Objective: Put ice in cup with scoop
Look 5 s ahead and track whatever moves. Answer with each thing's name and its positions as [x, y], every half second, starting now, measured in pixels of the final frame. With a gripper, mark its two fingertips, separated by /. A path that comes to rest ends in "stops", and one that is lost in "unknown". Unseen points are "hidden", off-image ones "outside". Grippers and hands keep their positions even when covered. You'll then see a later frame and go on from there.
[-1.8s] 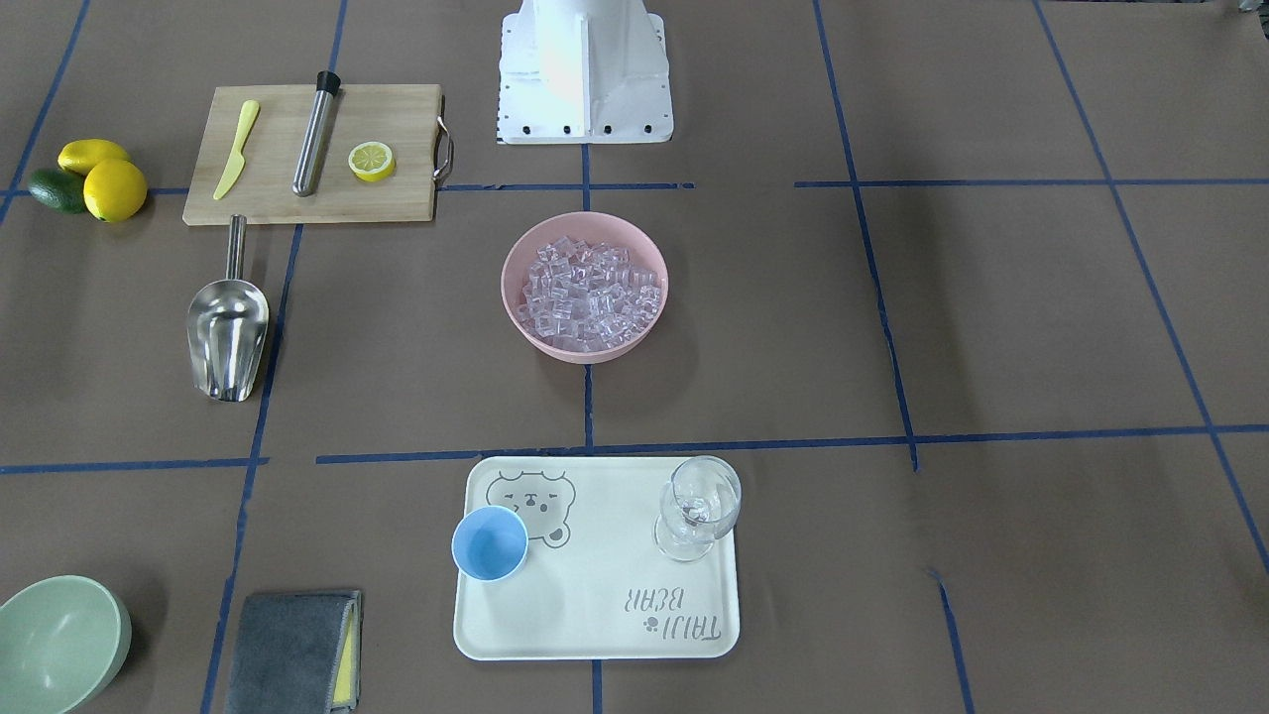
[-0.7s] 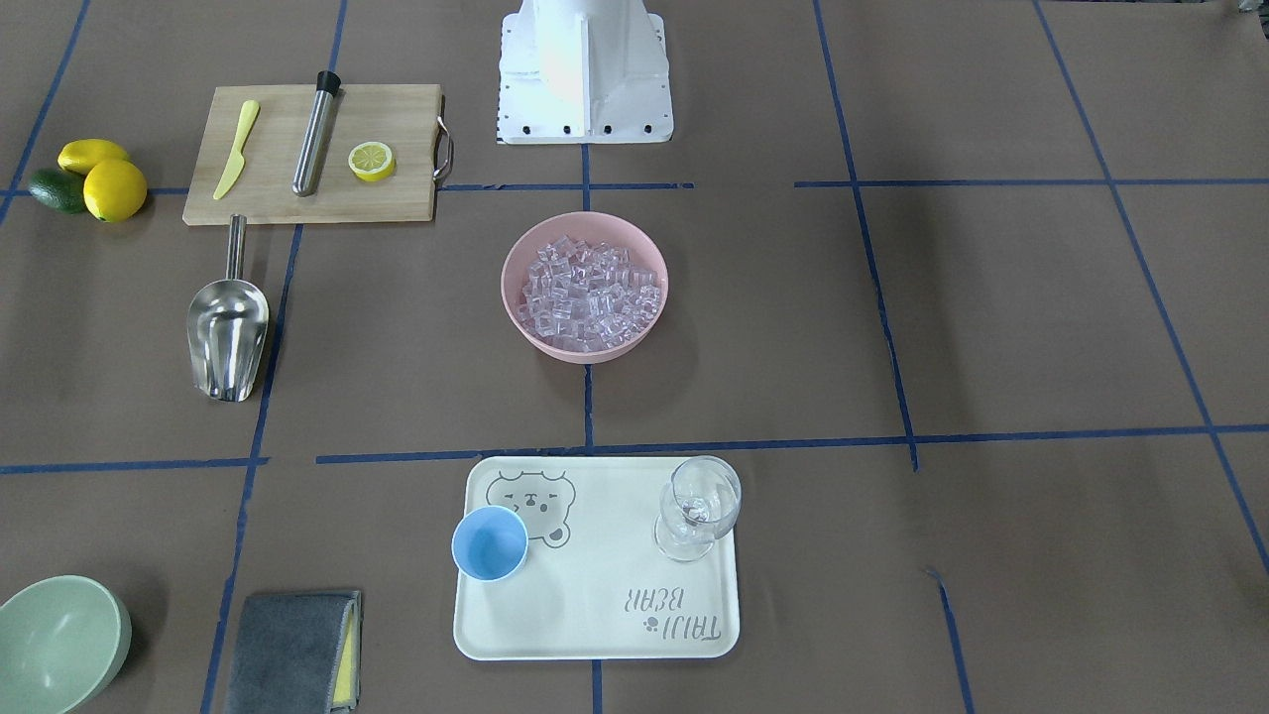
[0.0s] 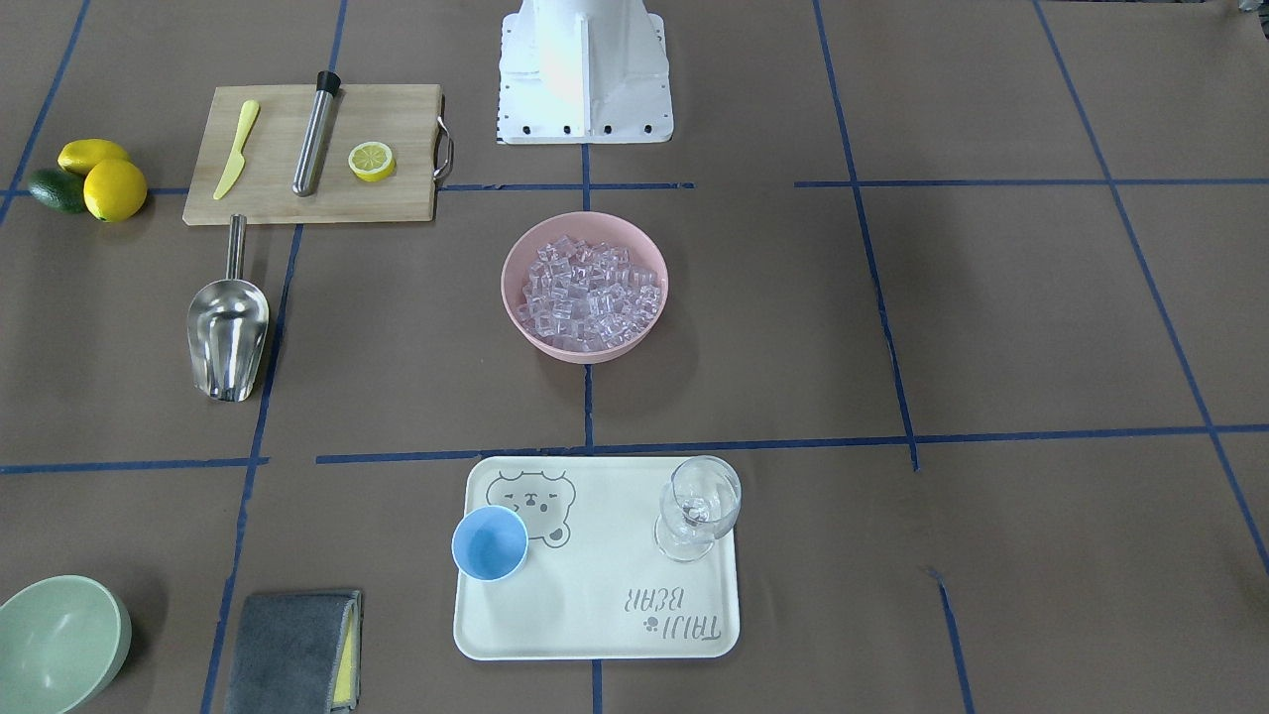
robot's left gripper: outside/[1267, 301] outside/[1213, 341] [1199, 405]/[1119, 358] [1013, 394]/[955, 332] [825, 377]/[786, 316] [707, 340]/[684, 283] [679, 347]/[665, 292] stops
robot's right gripper: outside outside outside outside outside outside outside [81, 260]/outside [202, 244]/[130, 252] [271, 237]/[203, 241] [271, 237]/[218, 240]

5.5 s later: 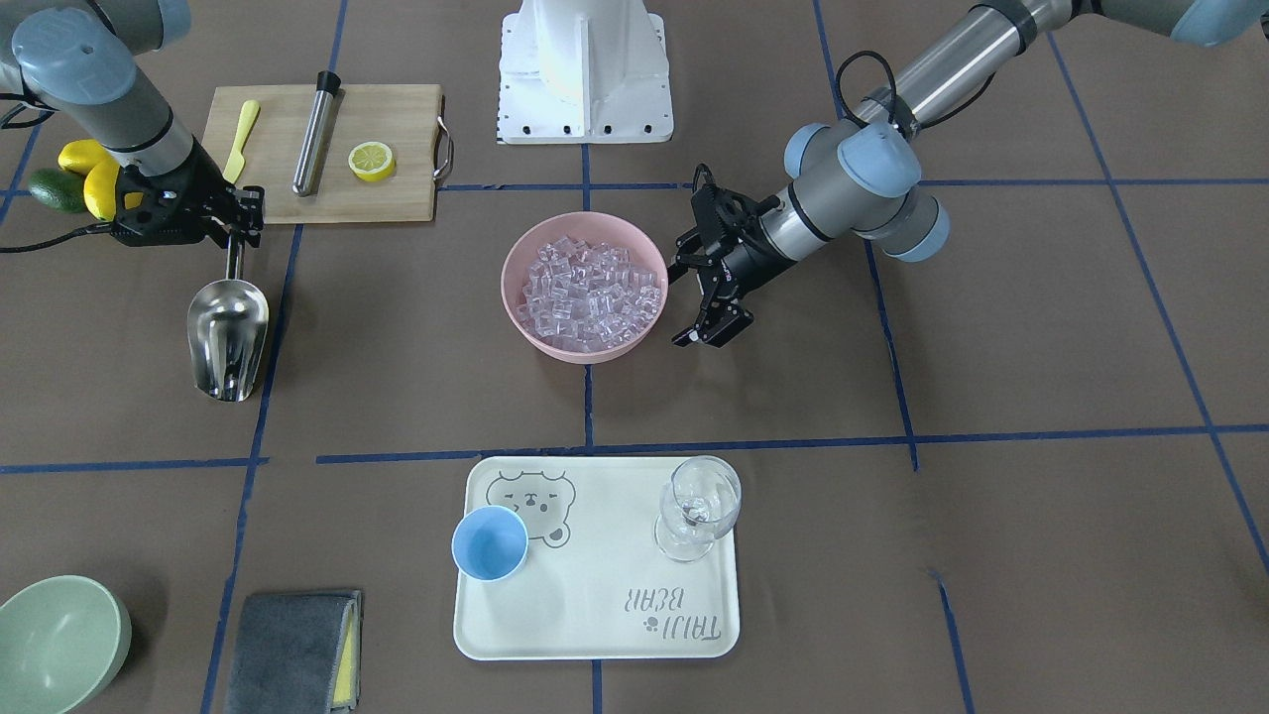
metal scoop: [228, 329] [226, 329] [225, 328] [229, 325] [255, 303] [310, 270] [421, 231] [484, 210] [504, 205] [508, 207] [513, 220]
robot's right gripper: [258, 242]/[229, 243] [259, 243]/[232, 244] [247, 243]/[232, 244] [241, 245]/[224, 249] [240, 225]/[224, 234] [285, 180]/[267, 188] [359, 138]/[342, 146] [416, 129]/[404, 139] [429, 116]/[419, 127] [439, 123]/[429, 134] [436, 129]/[427, 140]

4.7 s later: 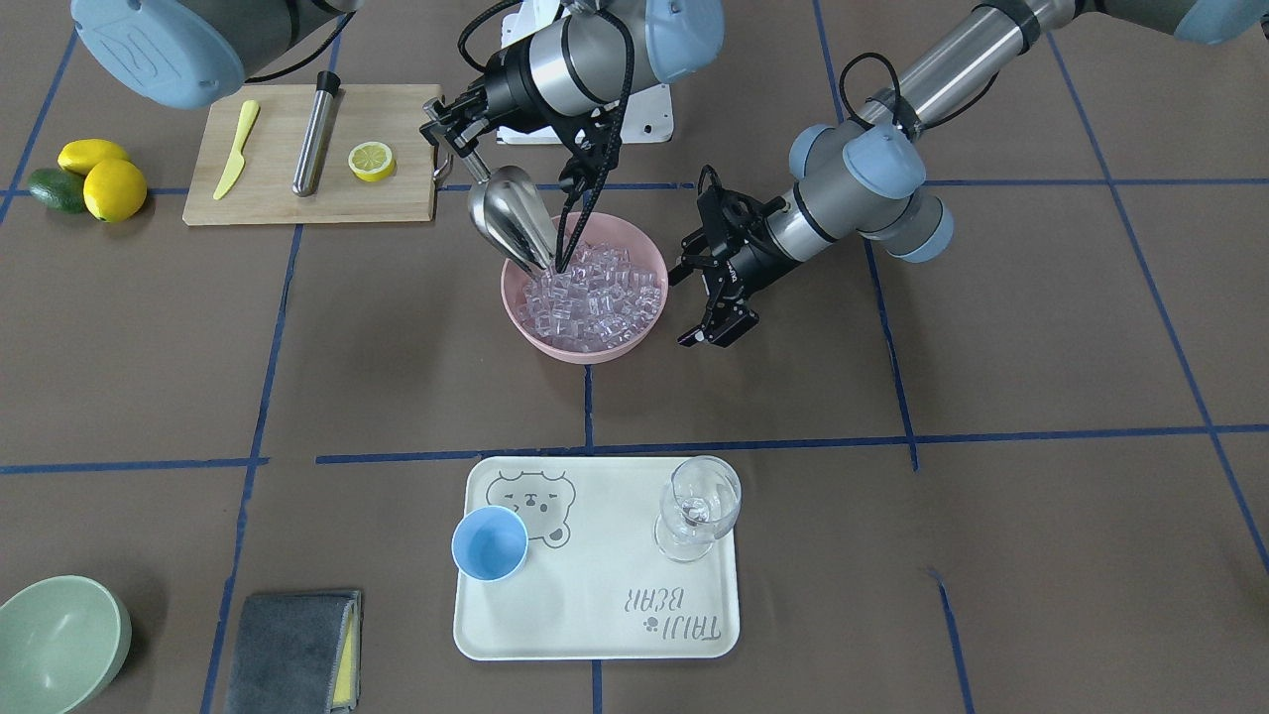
metal scoop: [508, 208] [515, 225] [522, 243] [525, 253] [524, 254] [524, 256] [522, 259] [526, 255] [528, 252] [497, 272] [467, 293]
small portion of clear ice cubes: [567, 290] [567, 292] [567, 294] [567, 295] [567, 294] [567, 294] [565, 294] [569, 288] [569, 284] [531, 309] [493, 334]
robot's right gripper: [437, 125]/[428, 136] [437, 134]/[428, 145] [448, 165]/[439, 176] [458, 192]/[450, 203] [450, 206]/[442, 217] [437, 206]/[429, 217] [434, 216]/[426, 227] [439, 212]/[430, 222] [442, 205]/[432, 215] [449, 186]/[436, 194] [429, 205]/[412, 212]

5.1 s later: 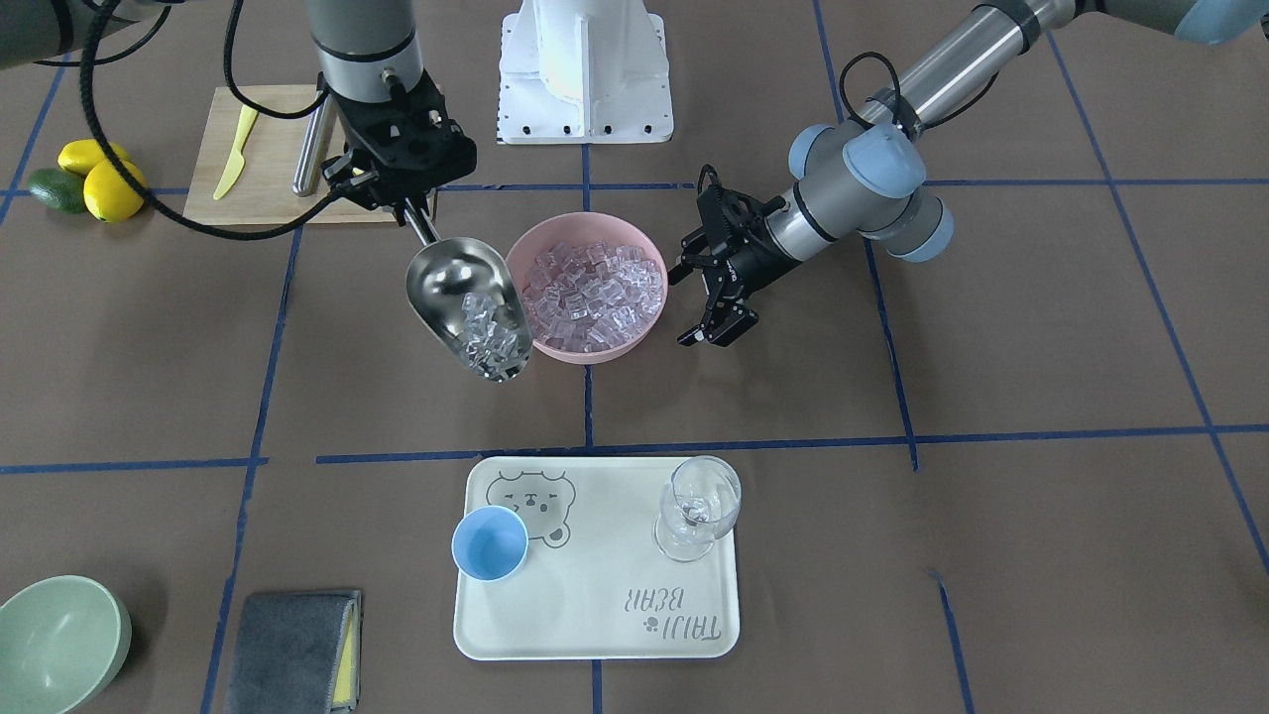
metal scoop: [462, 296] [439, 385] [416, 472] [409, 461] [403, 453] [400, 451] [396, 453] [393, 456] [367, 466] [341, 476] [303, 458]
small portion of clear ice cubes: [488, 337] [462, 424] [436, 507] [429, 497] [431, 494] [449, 506] [472, 520] [497, 537] stops
robot's right gripper: [422, 213]/[405, 220] [395, 282]/[376, 288] [378, 351]/[358, 358] [351, 343]/[331, 351] [328, 319]/[308, 329] [315, 323]/[296, 334] [294, 335]/[275, 349] [286, 342]/[268, 357] [291, 341]/[273, 356] [301, 343]/[281, 355] [266, 319]/[243, 324]

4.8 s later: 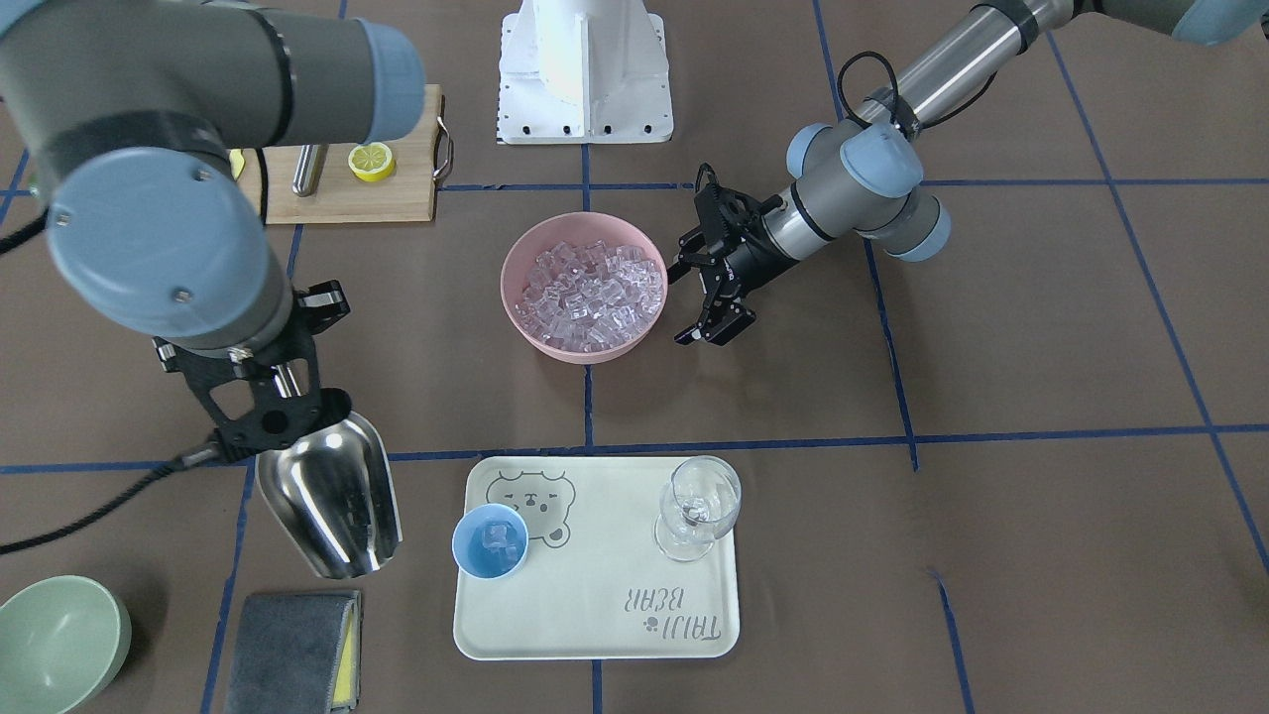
metal scoop: [325, 482] [271, 426] [218, 369] [164, 313] [206, 317] [226, 322] [232, 324] stops
robot's left gripper: [677, 348]/[661, 293] [677, 349]/[662, 293] [677, 348]/[661, 293] [677, 348]/[661, 293] [677, 349]/[662, 293] [677, 348]/[661, 293] [677, 348]/[662, 293] [677, 349]/[662, 293] [680, 351]/[664, 296] [732, 375]/[709, 318] [867, 422]/[831, 365]
robot's right gripper: [290, 337]/[267, 345] [221, 269]/[198, 271] [162, 211]/[141, 211] [190, 211]/[172, 211] [249, 227]/[232, 227] [259, 232]/[243, 231] [269, 238]/[252, 237] [282, 244]/[222, 242] [228, 275]/[150, 278] [78, 303]/outside outside

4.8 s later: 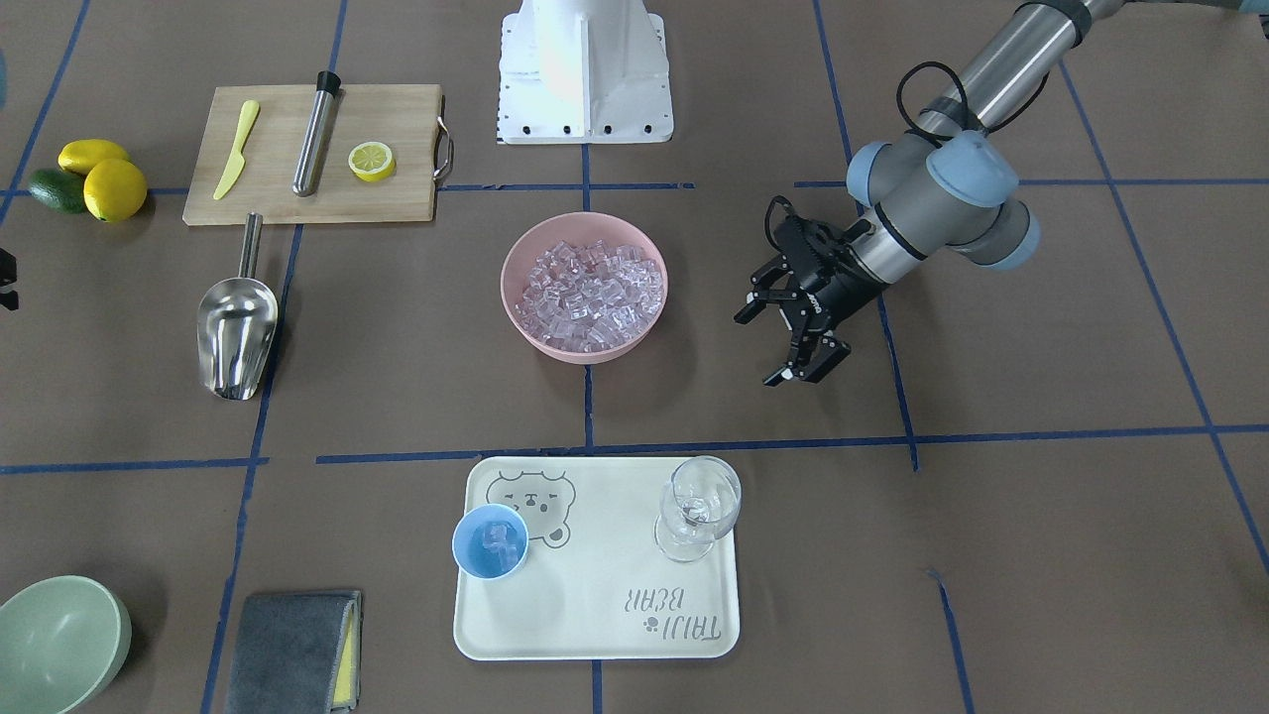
robot's left gripper: [802, 401]/[771, 344] [972, 448]/[926, 388] [1261, 448]/[1176, 399] outside outside outside outside stops

